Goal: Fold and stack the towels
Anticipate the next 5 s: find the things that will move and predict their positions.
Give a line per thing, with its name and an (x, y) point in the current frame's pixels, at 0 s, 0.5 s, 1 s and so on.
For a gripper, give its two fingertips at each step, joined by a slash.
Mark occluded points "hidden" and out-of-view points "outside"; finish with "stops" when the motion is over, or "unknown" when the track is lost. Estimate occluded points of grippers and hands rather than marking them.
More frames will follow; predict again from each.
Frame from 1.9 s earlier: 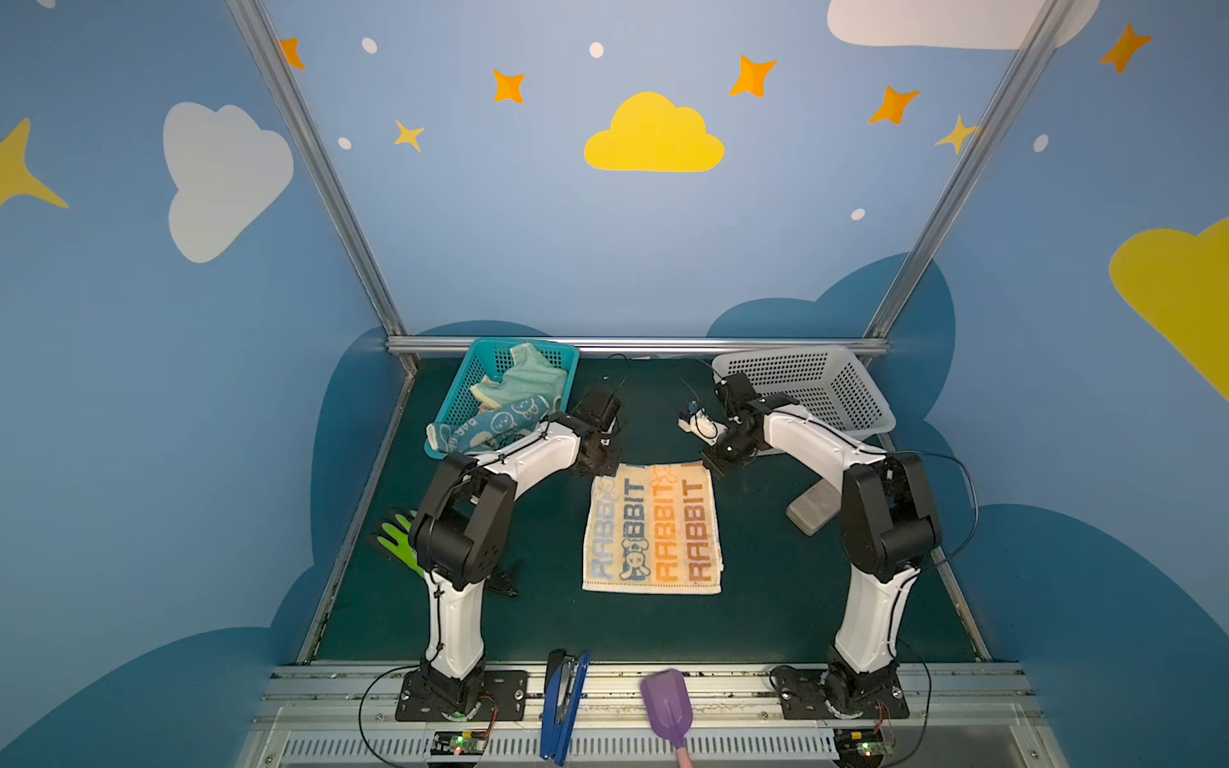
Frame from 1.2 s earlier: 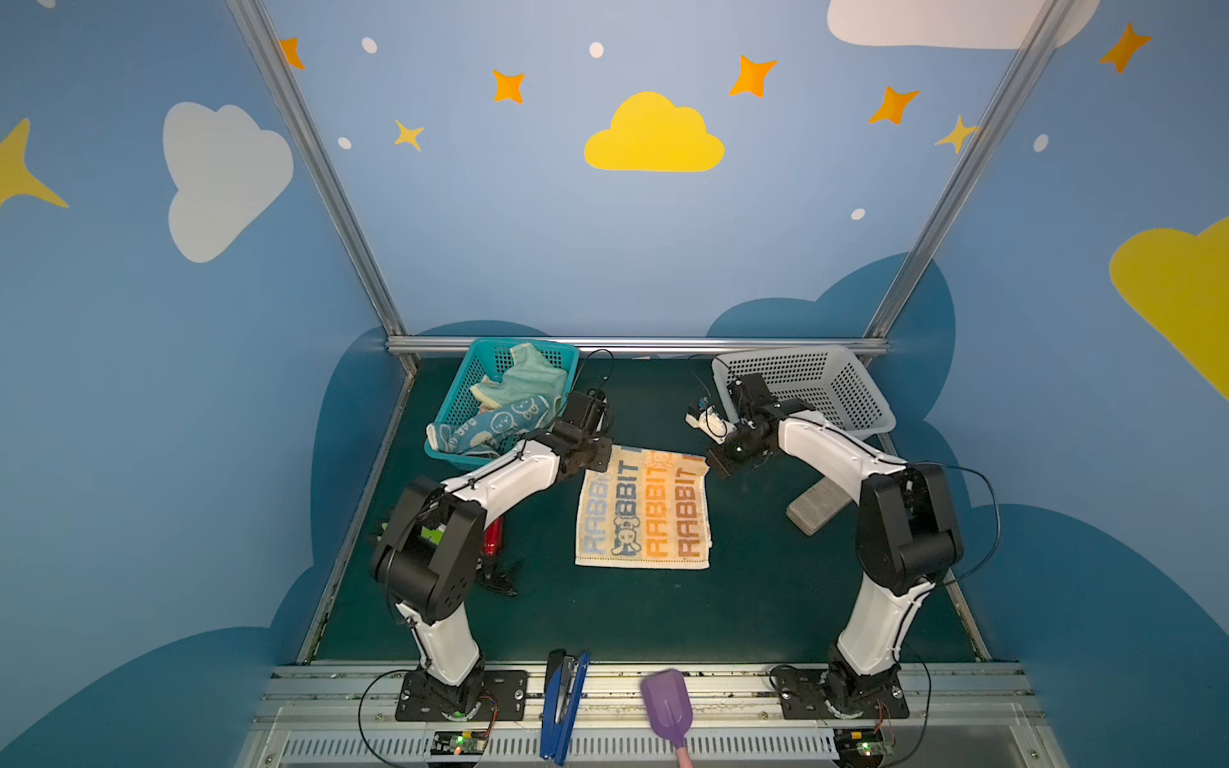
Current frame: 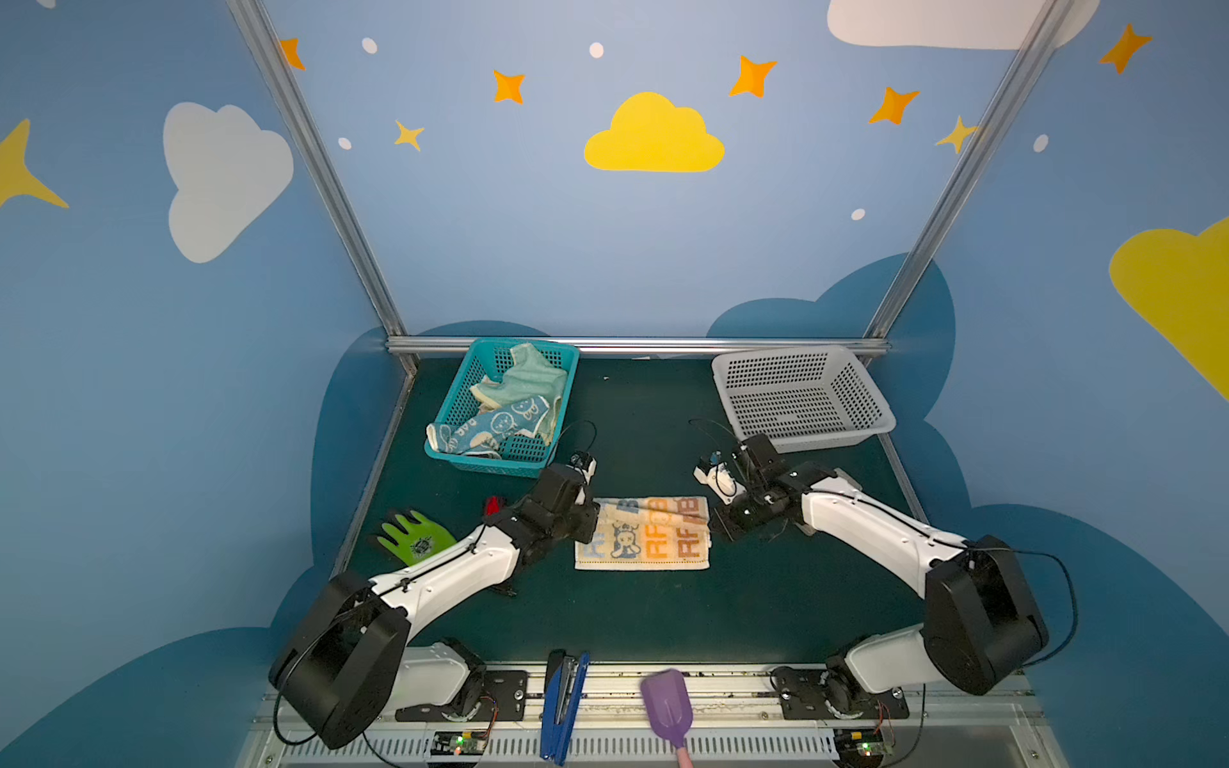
cream towel with RABBIT lettering: (643, 534) (643, 538) (643, 540) (643, 541) (643, 541) (643, 541) (642, 540) (645, 525) (666, 486) (699, 434) (743, 405)
robot's left gripper: (591, 506)/(591, 506) (593, 515)/(593, 515) (590, 526)/(595, 528) (575, 526)/(602, 538) (584, 504)/(613, 515) (587, 525)/(614, 536) (586, 532)/(614, 541) (584, 529)/(619, 540) (593, 508)/(634, 521) stops
robot's right gripper: (711, 526)/(711, 525) (710, 535)/(710, 535) (709, 551)/(709, 551) (704, 560)/(709, 553) (709, 523)/(735, 511) (702, 539)/(724, 543) (688, 537)/(702, 541) (678, 528)/(679, 528) (689, 453)/(689, 453) (726, 404)/(727, 404) (769, 378)/(770, 378)

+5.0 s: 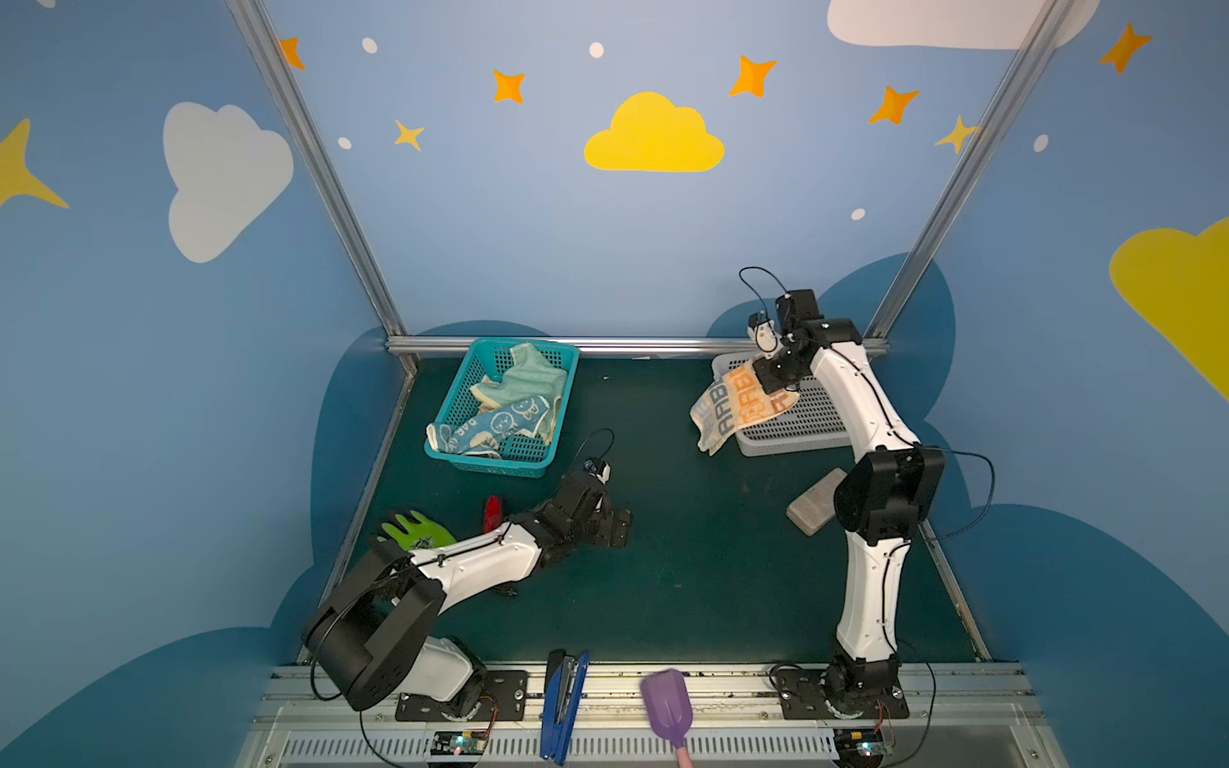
cream towel with RABBIT lettering: (743, 405) (776, 399) (793, 408) stops
blue and cream cartoon-print towel: (494, 426) (494, 426) (494, 426) (494, 426) (494, 426) (494, 426) (495, 425) (497, 424) (549, 418) (604, 460) (639, 528)
robot's left gripper: (590, 507)/(631, 521) (591, 500)/(633, 515) (592, 495)/(634, 509) (590, 492)/(633, 507) (538, 437)/(586, 438) (487, 430)/(527, 419) (506, 430)/(515, 427) (507, 417)/(507, 417) (527, 370)/(527, 370) (608, 398)/(608, 398) (629, 449)/(629, 449)
robot's right gripper: (770, 378)/(770, 378) (811, 382)/(812, 382) (810, 394)/(832, 388) (809, 376)/(847, 370) (761, 373)/(798, 374) (681, 416)/(717, 403) (674, 457)/(709, 441) (674, 467)/(709, 452) (669, 473)/(703, 459) (674, 469)/(706, 452) (670, 498)/(692, 483)

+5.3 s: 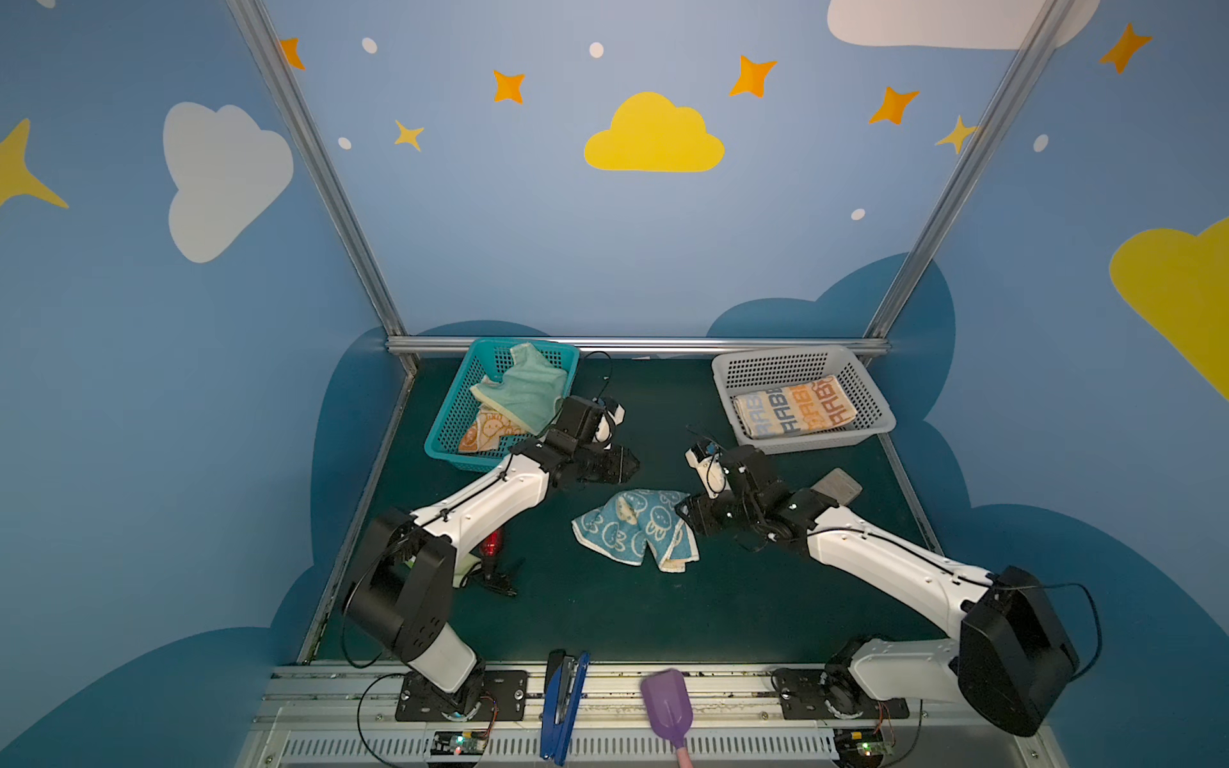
blue and cream cartoon-print towel: (639, 528) (639, 528) (639, 528) (636, 526) (629, 516) (622, 505) (625, 497) (632, 488) (626, 491) (596, 499) (584, 504)
robot's left gripper: (626, 462)/(640, 465) (614, 470)/(649, 478) (614, 472)/(649, 481) (612, 472)/(648, 481) (609, 467)/(648, 478) (606, 482)/(643, 498) (630, 479)/(663, 500) (645, 477)/(661, 486) (656, 467)/(656, 467) (609, 447)/(609, 447) (589, 444)/(589, 444)
robot's right gripper: (677, 508)/(698, 498) (687, 559)/(704, 551) (671, 563)/(687, 553) (654, 553)/(673, 539) (661, 521)/(661, 521) (657, 472)/(657, 472) (650, 465)/(651, 465) (650, 462)/(650, 461) (665, 460)/(665, 459) (721, 456)/(721, 456) (788, 448)/(788, 447)

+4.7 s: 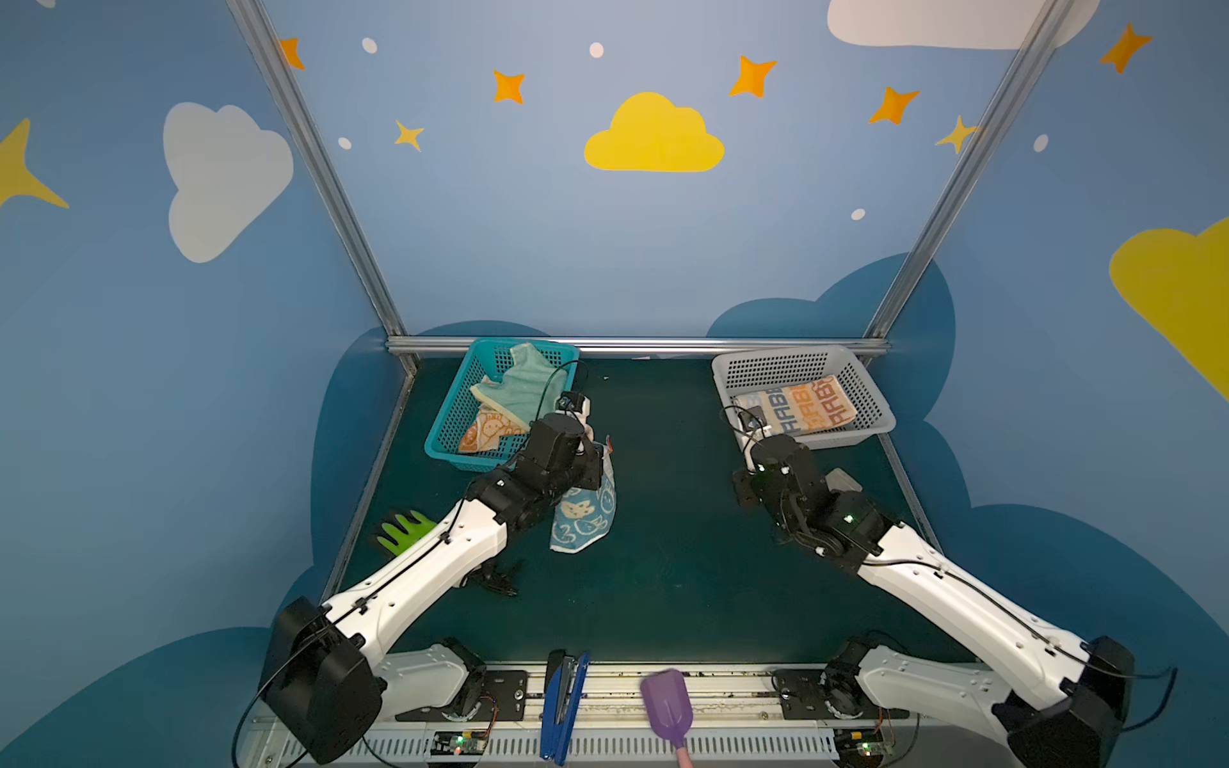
blue and cream cartoon-print towel: (584, 503) (597, 505) (630, 509) (632, 515) (638, 516) (641, 516) (655, 510) (682, 488) (675, 493) (658, 509) (657, 509)
robot's left gripper: (596, 448)/(596, 448) (593, 442)/(593, 442) (649, 469)/(650, 469) (664, 471)/(665, 471) (674, 469)/(676, 470) (671, 474)/(671, 474) (658, 478)/(658, 478) (645, 478)/(645, 479) (603, 486)/(637, 502) (582, 461)/(627, 483) (593, 461)/(632, 485)
robot's right gripper: (748, 453)/(748, 453) (785, 449)/(786, 449) (670, 487)/(682, 474) (651, 485)/(662, 470) (666, 477)/(667, 476) (678, 477)/(683, 474) (703, 467)/(703, 467) (761, 423)/(761, 423) (702, 444)/(703, 444) (650, 484)/(650, 484) (646, 490)/(649, 486)

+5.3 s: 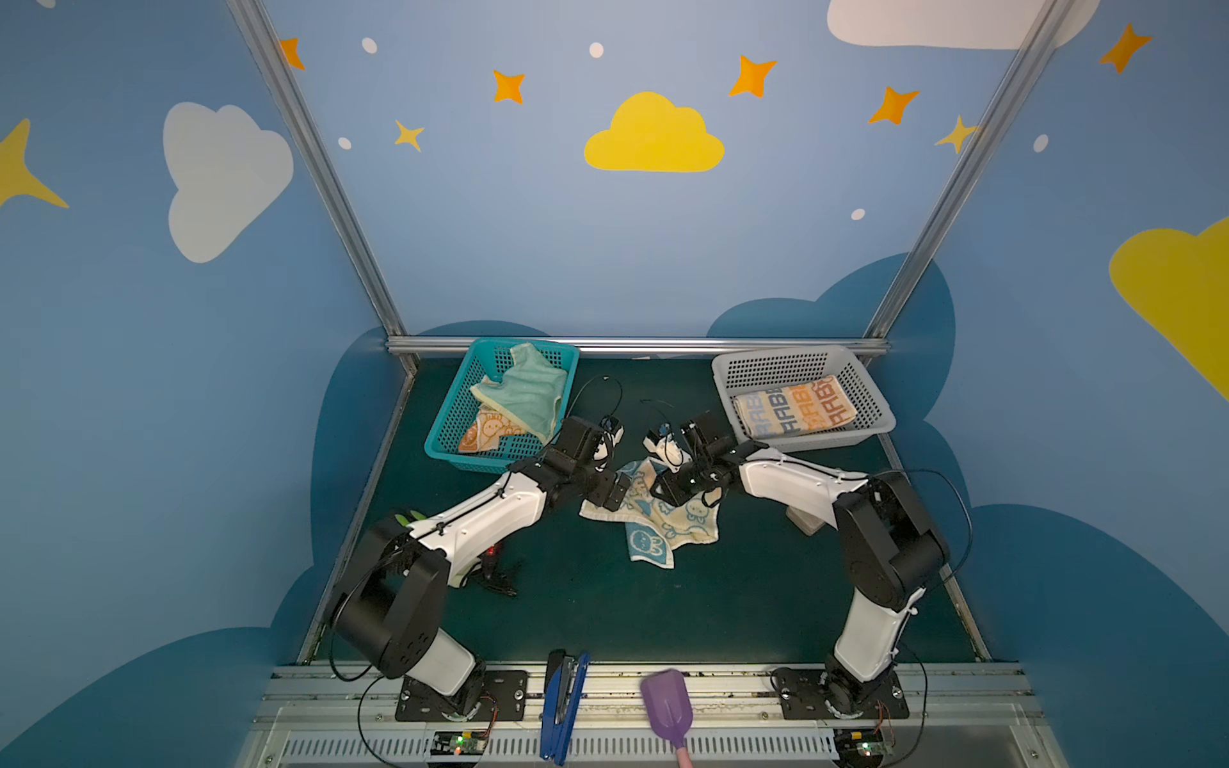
robot's left gripper: (591, 460)/(628, 486) (603, 443)/(628, 481) (629, 436)/(637, 483) (649, 438)/(648, 486) (655, 455)/(650, 493) (645, 454)/(643, 475) (631, 478)/(631, 478) (636, 477)/(636, 478) (636, 461)/(636, 461) stops
robot's right gripper: (652, 492)/(662, 485) (661, 475)/(675, 466) (664, 474)/(677, 466) (663, 474)/(676, 466) (675, 476)/(689, 468) (690, 463)/(705, 455) (689, 445)/(705, 438) (690, 464)/(705, 454) (700, 459)/(707, 439) (700, 463)/(703, 445) (704, 466)/(704, 465)

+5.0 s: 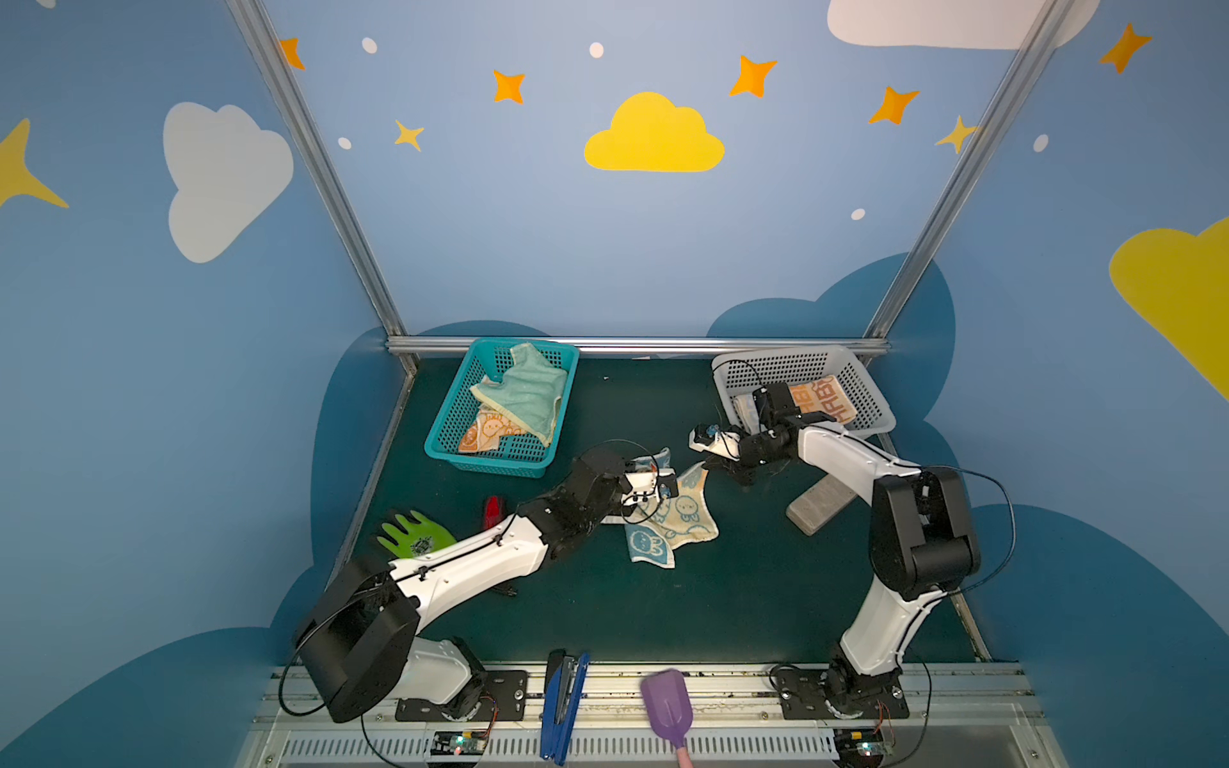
blue and cream cartoon-print towel: (657, 505) (655, 474) (668, 441) (628, 480) (602, 503) (605, 495) (614, 493) (618, 492) (633, 481) (669, 470) (673, 478)
robot's left gripper: (635, 462)/(635, 462) (634, 387)/(634, 387) (628, 378)/(629, 378) (597, 397)/(597, 397) (625, 405)/(625, 406) (645, 387)/(645, 388) (659, 387)/(659, 387) (653, 379)/(653, 379) (645, 382)/(646, 382) (639, 393)/(639, 393) (629, 393)/(629, 393)
robot's right gripper: (704, 467)/(704, 467) (719, 395)/(719, 395) (760, 362)/(760, 362) (781, 387)/(781, 387) (719, 432)/(733, 405) (661, 496)/(681, 455) (656, 471)/(689, 444) (674, 464)/(675, 463) (718, 414)/(719, 414) (752, 414)/(753, 413) (752, 403)/(752, 402)

